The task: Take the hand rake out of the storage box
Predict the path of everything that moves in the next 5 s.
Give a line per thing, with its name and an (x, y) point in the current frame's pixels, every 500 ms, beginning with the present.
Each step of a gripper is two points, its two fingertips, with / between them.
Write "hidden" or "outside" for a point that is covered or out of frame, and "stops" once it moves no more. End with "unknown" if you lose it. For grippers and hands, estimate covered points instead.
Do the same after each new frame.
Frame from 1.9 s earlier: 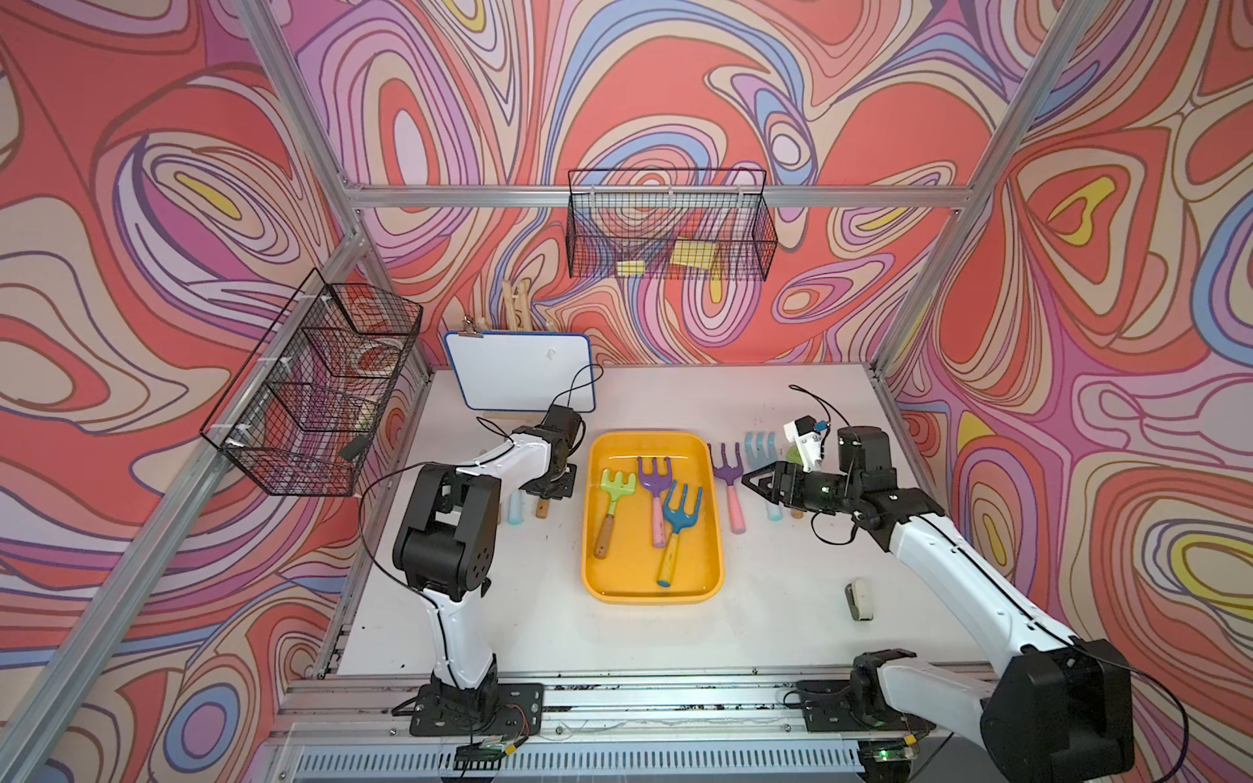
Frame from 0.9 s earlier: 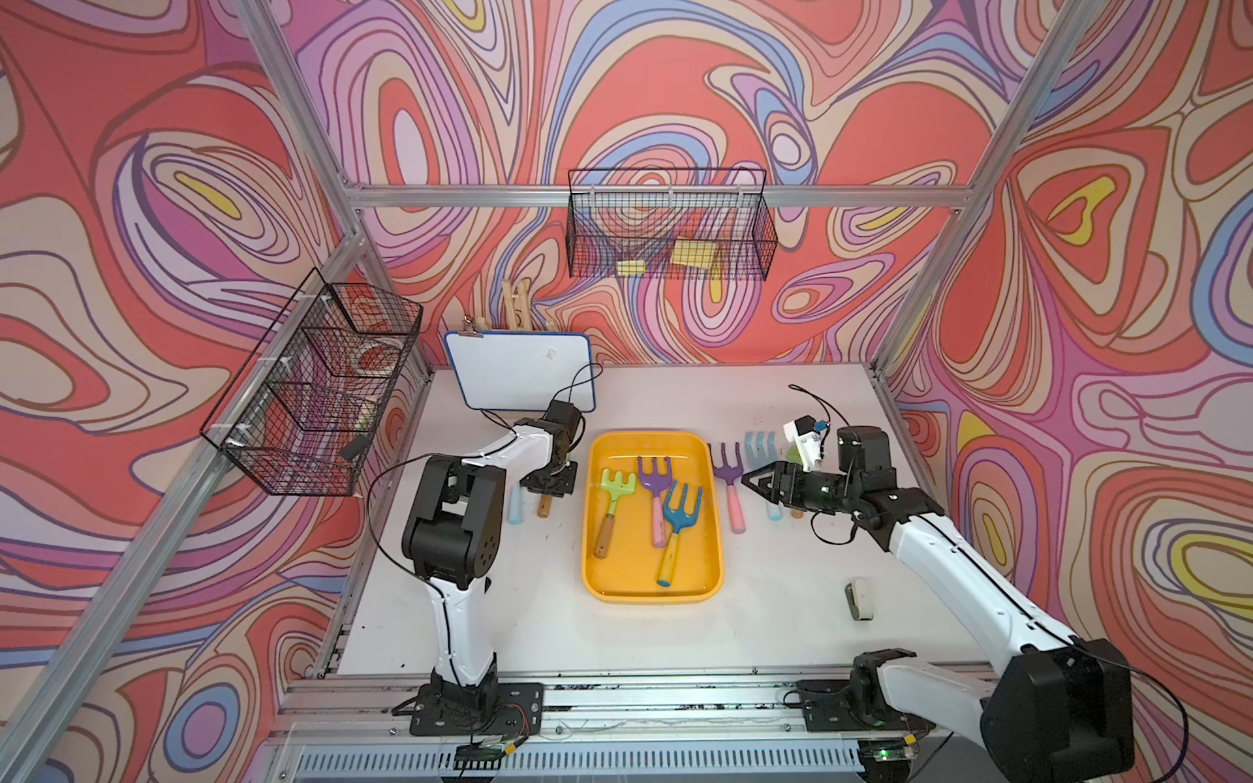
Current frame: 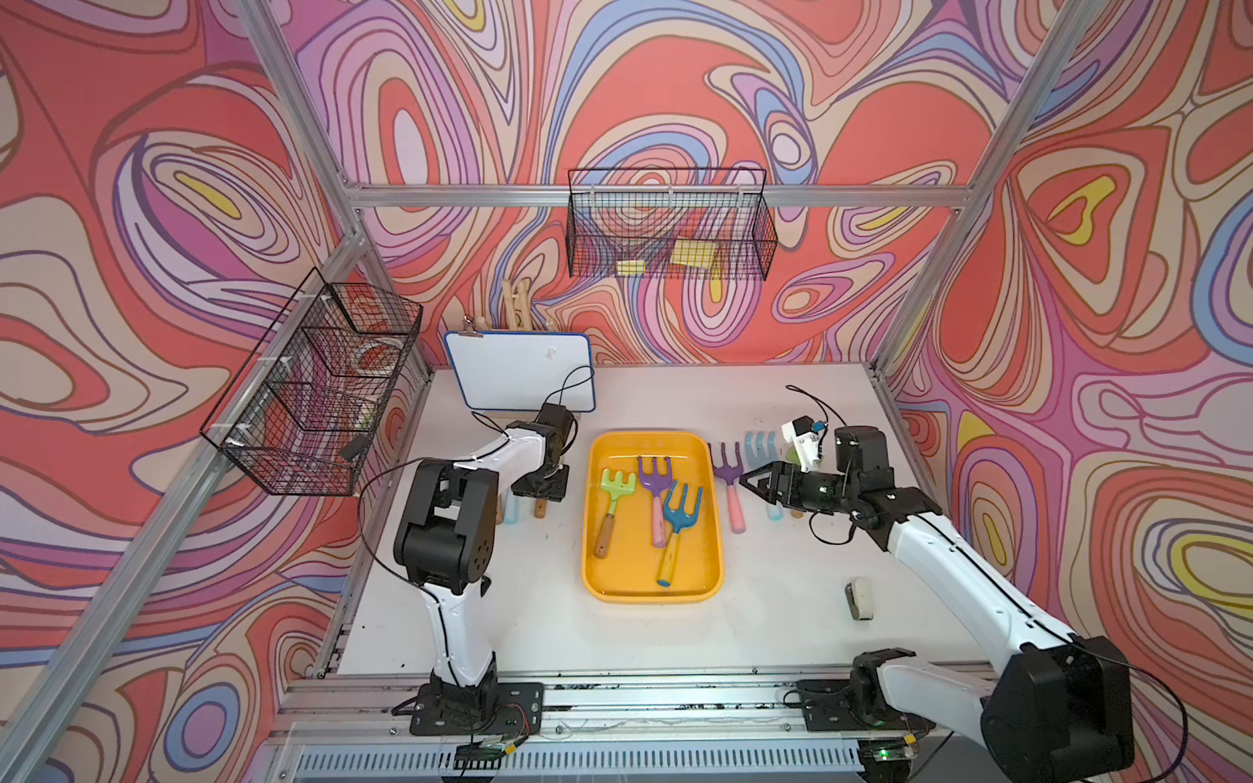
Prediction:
robot's left gripper: (529, 492)/(551, 495) (554, 476)/(578, 479) (572, 482)/(590, 484) (569, 501)/(586, 502) stops
robot's right gripper: (740, 480)/(757, 485) (744, 480)/(764, 486) (705, 499)/(725, 500) (667, 491)/(685, 490) (646, 498)/(665, 496) (644, 509)/(660, 506) (644, 509)/(656, 507) (645, 507)/(656, 506) (643, 494)/(654, 493) (643, 477)/(659, 474) (637, 499)/(658, 495)

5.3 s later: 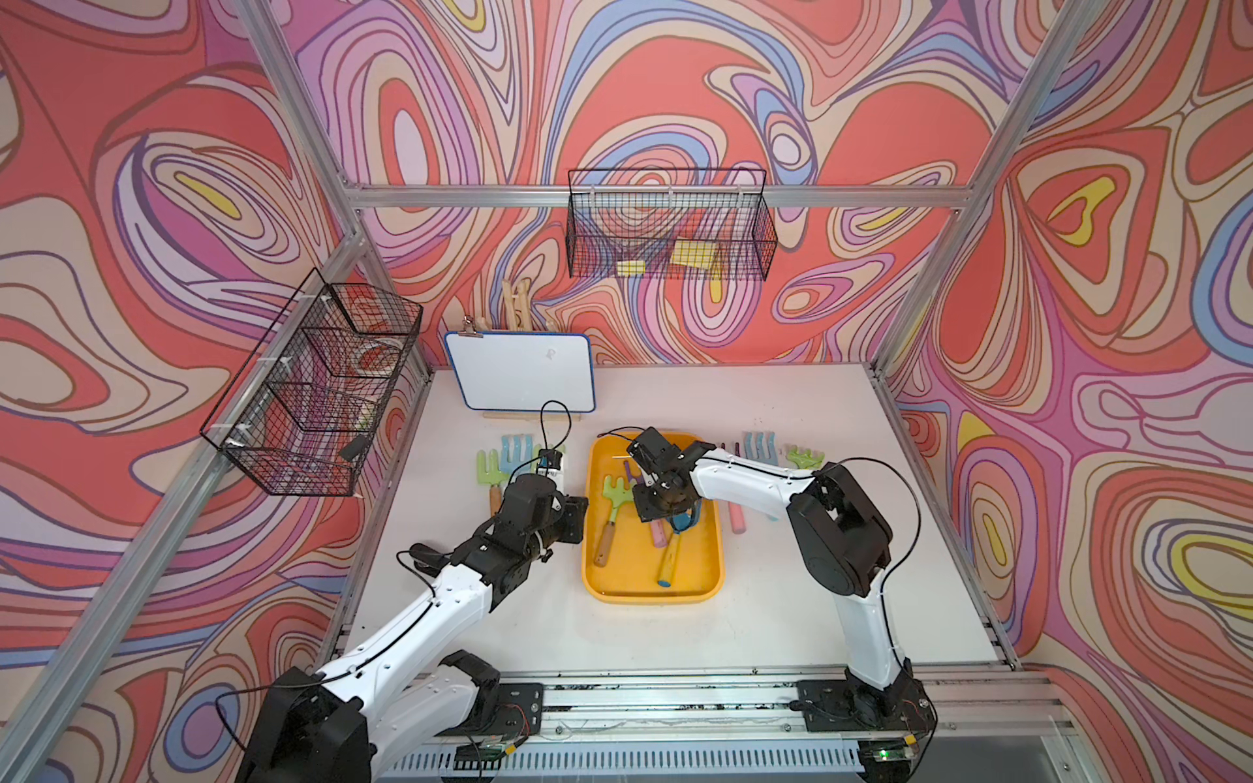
purple rake with pink handle: (648, 497) (644, 499) (672, 484) (708, 480) (758, 529) (766, 557) (765, 567) stops
robot's left gripper: (569, 500)/(587, 501) (569, 500)/(586, 501) (568, 499)/(586, 501) (570, 500)/(588, 502) (575, 503)/(592, 505) (580, 507)/(597, 509) (585, 508)/(602, 510) (589, 508)/(606, 510) (603, 509)/(625, 516) (602, 527)/(625, 538) (603, 535)/(625, 546)
robot's right gripper: (639, 513)/(659, 508) (643, 511)/(652, 508) (654, 475)/(664, 473) (709, 486)/(720, 484) (755, 540)/(767, 540) (769, 567)/(781, 568) (760, 581)/(771, 581) (751, 579)/(775, 580) (756, 542)/(794, 546) (760, 528)/(800, 532) (757, 527)/(797, 530)

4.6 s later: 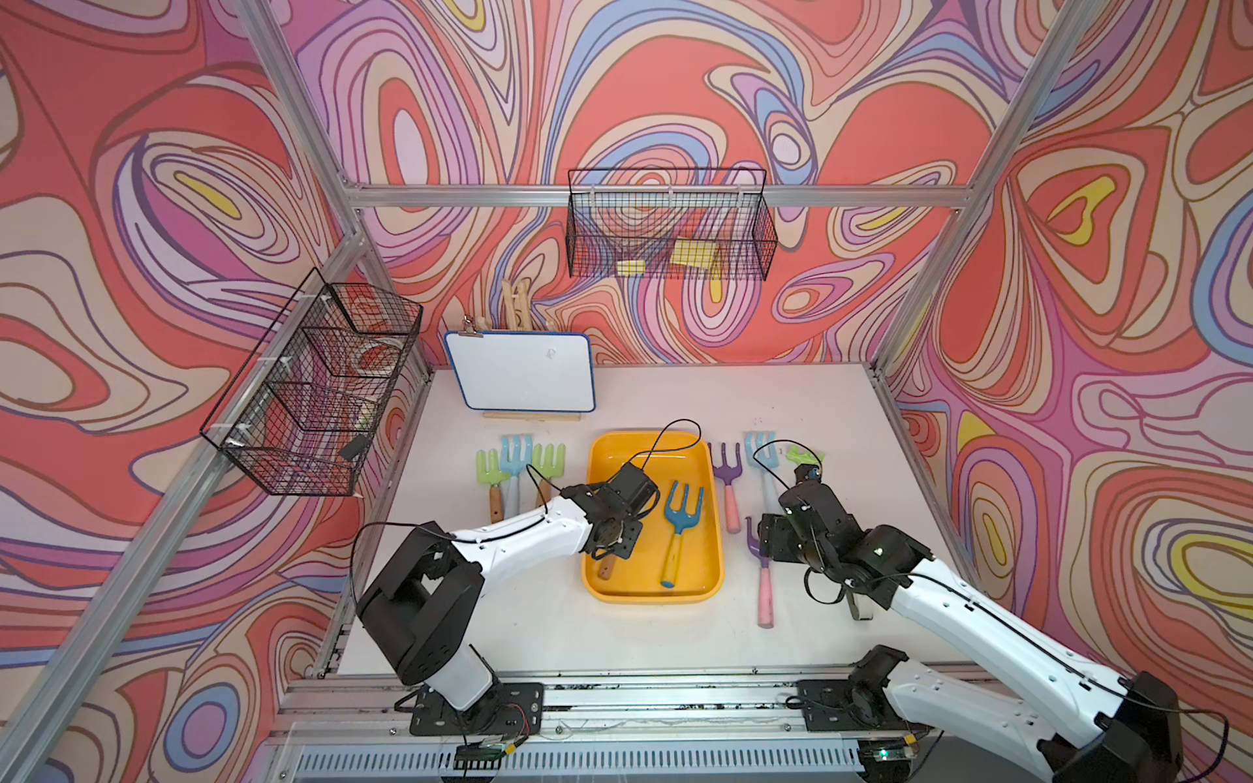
green rake with wooden handle: (619, 530) (621, 532) (624, 532) (620, 523) (603, 514) (563, 539) (553, 550) (552, 558) stops
robot's left gripper: (603, 527)/(626, 538) (604, 537)/(625, 548) (617, 539)/(627, 544) (614, 536)/(623, 540) (590, 505)/(601, 509) (537, 532)/(548, 535) (532, 556)/(543, 557) (542, 566)/(553, 567) (549, 573)/(559, 575) (544, 554)/(572, 557) (542, 522)/(577, 525)
robot's right gripper: (759, 528)/(800, 531) (757, 527)/(797, 530) (756, 527)/(795, 530) (754, 527)/(792, 529) (746, 531)/(782, 531) (733, 539)/(765, 536) (729, 540)/(760, 537) stops

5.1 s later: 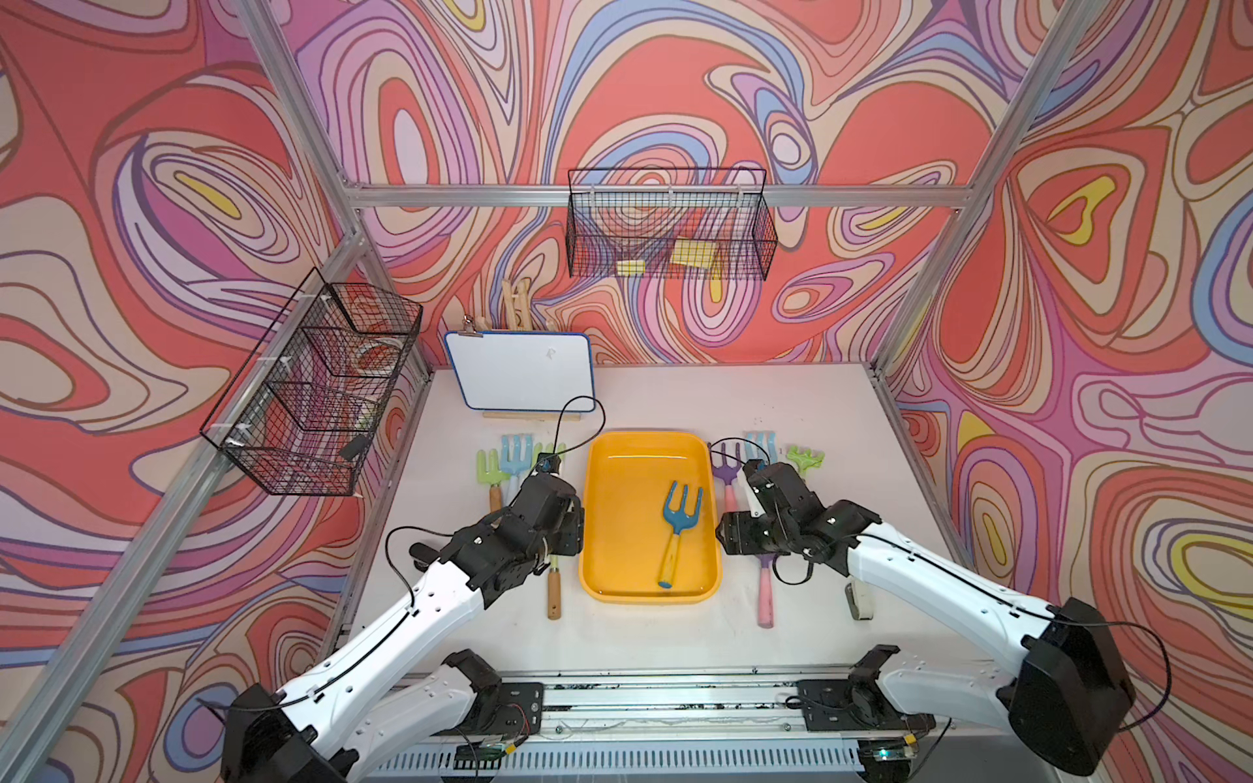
blue rake with yellow handle: (675, 532) (675, 532) (675, 532) (673, 532) (666, 534) (679, 490) (752, 462) (805, 511) (813, 542) (808, 559) (802, 572)
robot's left gripper: (546, 515)/(579, 518) (567, 521)/(596, 526) (570, 511)/(599, 517) (570, 514)/(598, 519) (571, 517)/(597, 523) (568, 516)/(594, 521) (568, 516)/(594, 521) (575, 520)/(600, 526) (583, 523)/(607, 530) stops
robot's right gripper: (717, 533)/(751, 532) (670, 515)/(703, 512) (658, 539)/(690, 535) (659, 546)/(681, 543) (659, 539)/(670, 538) (671, 489)/(681, 488) (747, 462)/(758, 462) (804, 515)/(817, 518) (810, 543)/(822, 547) (805, 567)/(817, 571) (796, 567)/(811, 572)

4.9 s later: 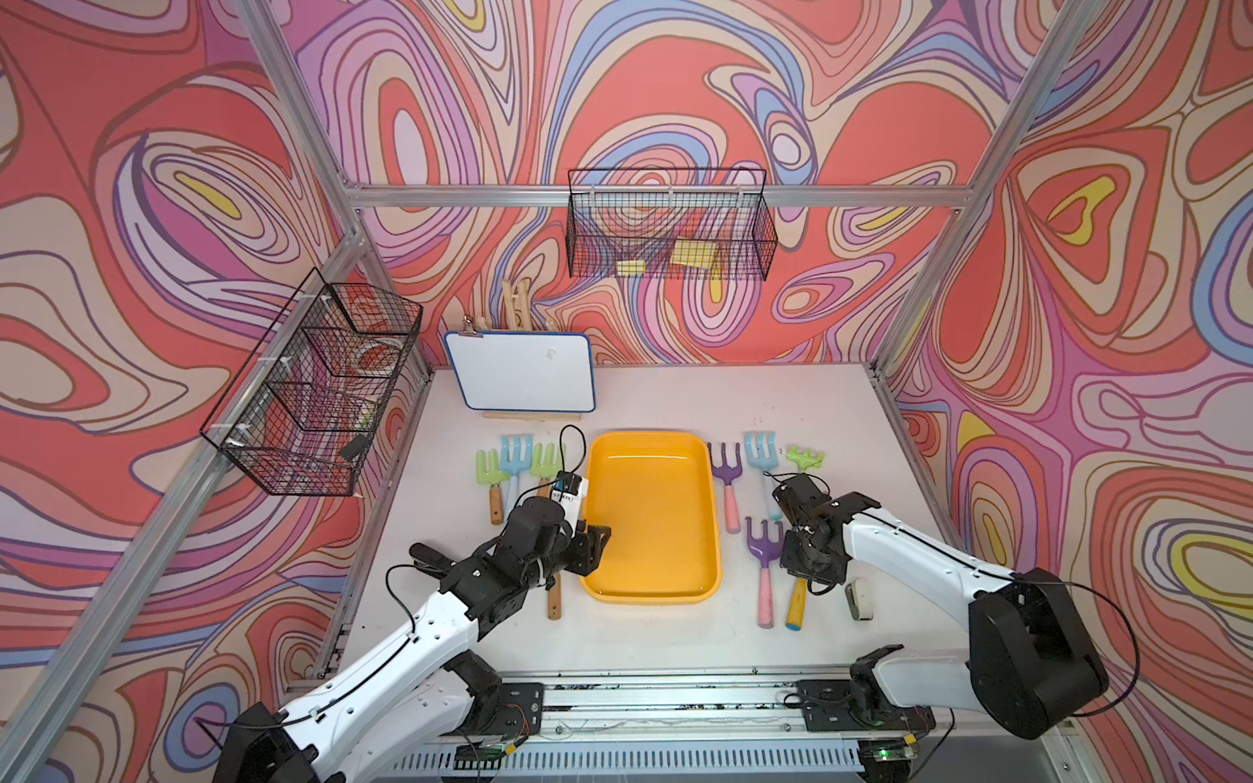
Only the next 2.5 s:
robot's left gripper: (585, 525)/(609, 531) (581, 523)/(606, 529) (555, 498)/(589, 500) (490, 490)/(530, 489) (484, 488)/(531, 489) (489, 475)/(536, 477)
robot's right gripper: (798, 570)/(812, 574) (789, 550)/(814, 558) (767, 481)/(801, 487) (750, 449)/(798, 445) (799, 453)/(847, 460) (804, 451)/(850, 460)

